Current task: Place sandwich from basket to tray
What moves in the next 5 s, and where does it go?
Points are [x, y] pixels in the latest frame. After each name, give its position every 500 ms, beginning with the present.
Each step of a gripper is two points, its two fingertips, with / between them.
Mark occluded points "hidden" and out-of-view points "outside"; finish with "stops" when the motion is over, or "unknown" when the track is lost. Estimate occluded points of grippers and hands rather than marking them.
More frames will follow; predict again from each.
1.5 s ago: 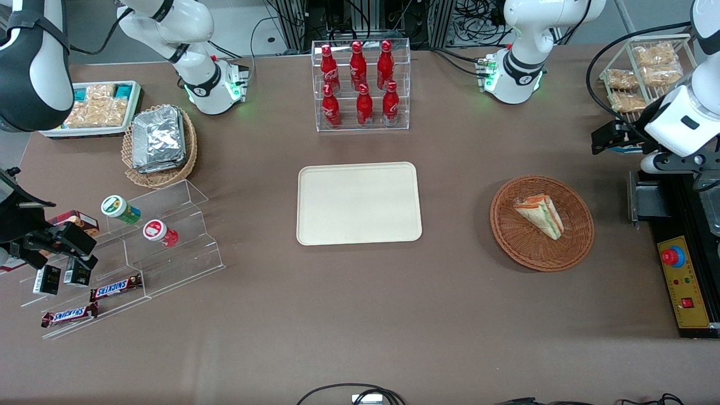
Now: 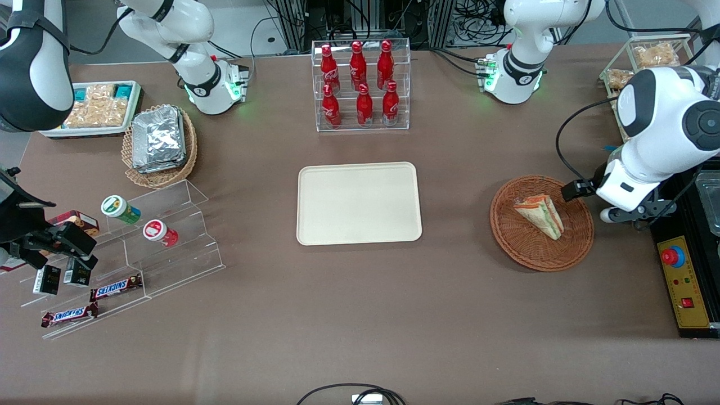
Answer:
wrapped triangular sandwich: [541, 215] [541, 215] [541, 215] [541, 215] [541, 216] [539, 218] [536, 212] [501, 210] [463, 206] [433, 202] [404, 198]
gripper: [568, 198]/[604, 192] [559, 211]/[588, 196] [547, 221]/[570, 202] [535, 221]/[555, 202] [532, 221]/[548, 203] [534, 217]/[541, 210] [533, 207]/[538, 203] [494, 203]/[501, 200] [447, 190]/[454, 189] [419, 188]/[426, 188] [397, 186]/[404, 187]

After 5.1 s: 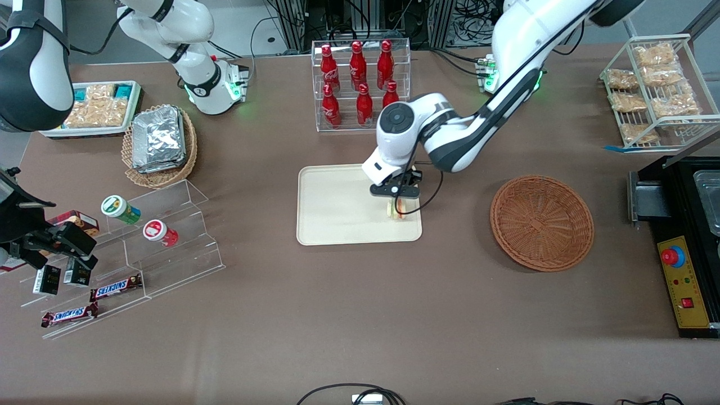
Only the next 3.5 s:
gripper: [394, 187]/[401, 188] [387, 188]/[393, 189] [379, 189]/[400, 189] [378, 205]/[408, 201] [413, 232]/[443, 221] [467, 244]/[497, 225] [510, 238]/[543, 219] [575, 193]/[616, 180]

